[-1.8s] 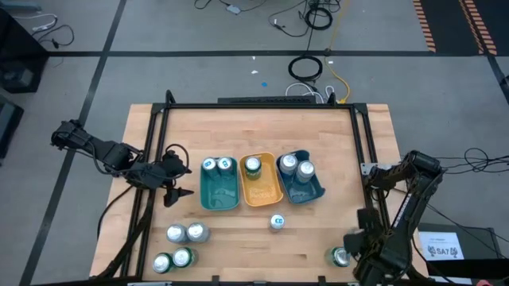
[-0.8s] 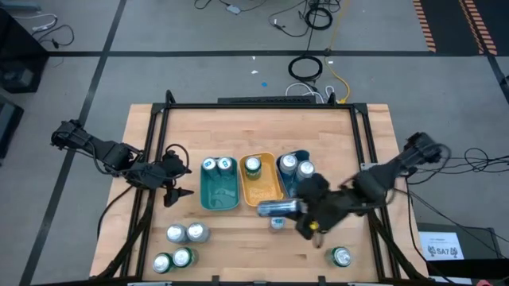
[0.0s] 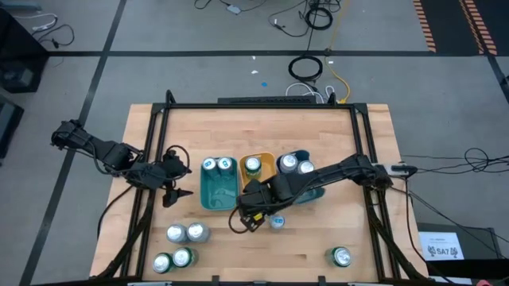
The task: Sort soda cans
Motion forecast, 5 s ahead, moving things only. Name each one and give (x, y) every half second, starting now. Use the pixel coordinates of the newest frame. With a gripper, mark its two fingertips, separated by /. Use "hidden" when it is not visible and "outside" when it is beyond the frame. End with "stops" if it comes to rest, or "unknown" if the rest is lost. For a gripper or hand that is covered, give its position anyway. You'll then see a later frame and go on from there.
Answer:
slim silver and blue can: hidden hidden hidden (279, 210) (296, 241) hidden hidden hidden hidden hidden (298, 219)
green soda can: (253, 168) (253, 157) stops
robot's left gripper: (192, 173)/(193, 193) (192, 173)/(193, 193) (192, 173)/(193, 193) (192, 173)/(193, 193) (192, 173)/(193, 193) (192, 173)/(193, 193) (192, 173)/(193, 193) (192, 173)/(194, 193) (193, 173)/(194, 193) (190, 173)/(196, 189) (198, 175)/(208, 191)
robot's right gripper: (256, 214)/(265, 205) (262, 203)/(272, 195) (266, 206)/(277, 197) (281, 208)/(293, 201) (306, 249)/(318, 241) (307, 238)/(321, 235) (296, 225)/(310, 222) (293, 223)/(309, 219) (301, 221)/(317, 216) (307, 240)/(320, 230) (328, 260)/(338, 246)

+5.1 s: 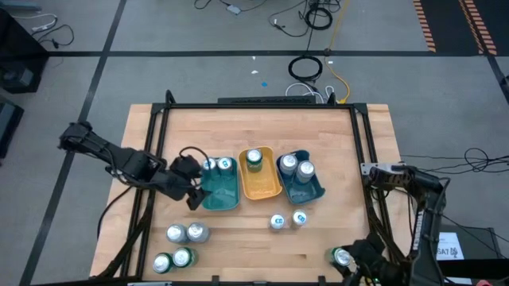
robot's left gripper: (203, 177)/(212, 193) (220, 182)/(229, 197) (223, 182)/(235, 195) (224, 187)/(236, 200) (224, 187)/(235, 202) (225, 189)/(232, 208) stops
robot's right gripper: (331, 261)/(341, 247) (343, 267)/(351, 251) (350, 272)/(356, 254) (350, 272)/(356, 254) (340, 263)/(349, 248) (329, 249)/(341, 236) (327, 248)/(339, 236) (320, 249)/(333, 236) (315, 256)/(332, 240) (326, 258)/(340, 240) (332, 264)/(344, 245)

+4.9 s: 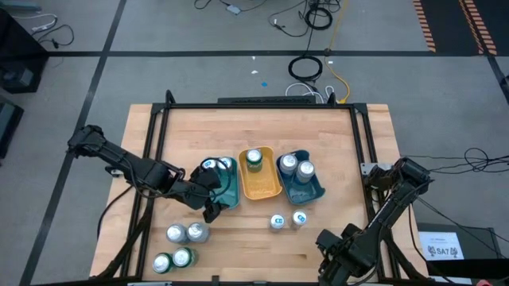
green soda can: hidden hidden hidden hidden (300, 192) (262, 172) (263, 170) stops
robot's left gripper: (222, 186)/(230, 205) (224, 186)/(232, 205) (224, 186)/(232, 204) (226, 179)/(232, 200) (210, 149)/(215, 172) (195, 144)/(200, 166) (193, 144)/(198, 166) stops
robot's right gripper: (330, 263)/(343, 244) (338, 267)/(347, 249) (343, 255)/(349, 239) (338, 231)/(348, 218) (297, 199)/(308, 190) (263, 180)/(276, 171) (257, 181)/(270, 172) (261, 173)/(273, 164) (259, 173)/(273, 164) (260, 168)/(274, 158) (266, 161)/(281, 149)

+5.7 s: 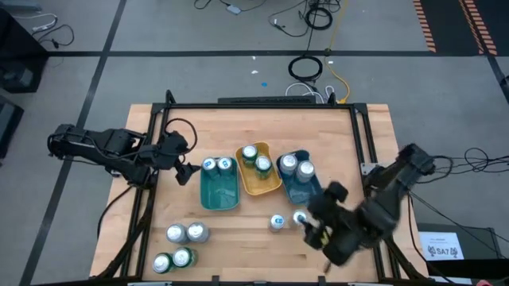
wide silver and blue can: (199, 232) (199, 232) (199, 232) (199, 232) (199, 232) (199, 232) (199, 232) (199, 232) (202, 231) (213, 228) hidden
robot's left gripper: (191, 151)/(202, 167) (191, 160)/(203, 173) (175, 172)/(192, 181) (175, 197)/(191, 209) (180, 208)/(196, 221) (185, 216)/(202, 230) (189, 220)/(206, 234) (190, 224)/(204, 241) (192, 228)/(203, 241) (210, 226)/(222, 237) (233, 221)/(245, 232)
robot's right gripper: (298, 217)/(308, 198) (315, 235)/(317, 216) (320, 236)/(322, 218) (327, 243)/(327, 224) stops

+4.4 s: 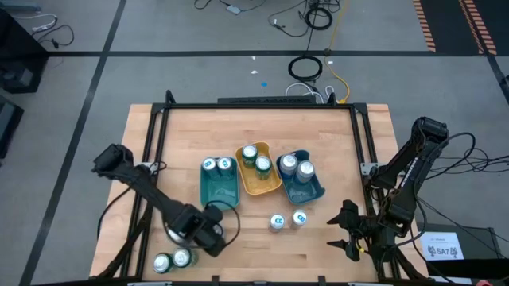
wide silver and blue can: (213, 228) hidden hidden hidden hidden hidden hidden (252, 220) stops
robot's left gripper: (206, 228)/(217, 240) (228, 220)/(240, 230) (243, 215)/(255, 227) (244, 215)/(256, 229) (244, 215)/(256, 229) (245, 212)/(258, 226) (242, 210)/(256, 227) (223, 199)/(241, 213) (195, 219)/(216, 230) (182, 230)/(203, 243) (156, 209)/(178, 217)

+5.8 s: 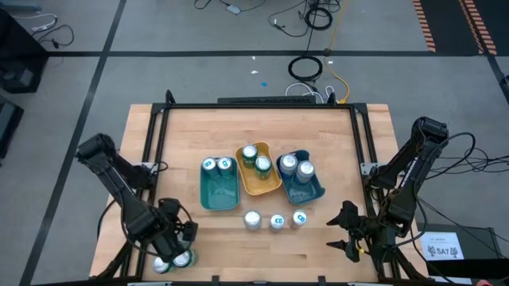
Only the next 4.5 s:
wide silver and blue can: hidden hidden hidden (217, 232) (227, 234) (244, 237) (257, 239) hidden hidden hidden
robot's left gripper: (168, 226)/(189, 231) (167, 231)/(188, 235) (168, 233)/(187, 235) (189, 224)/(205, 230) (217, 223)/(231, 231) (233, 228)/(246, 236) (243, 230)/(256, 242) (244, 227)/(258, 238) (241, 224)/(256, 234) (242, 221)/(257, 232)

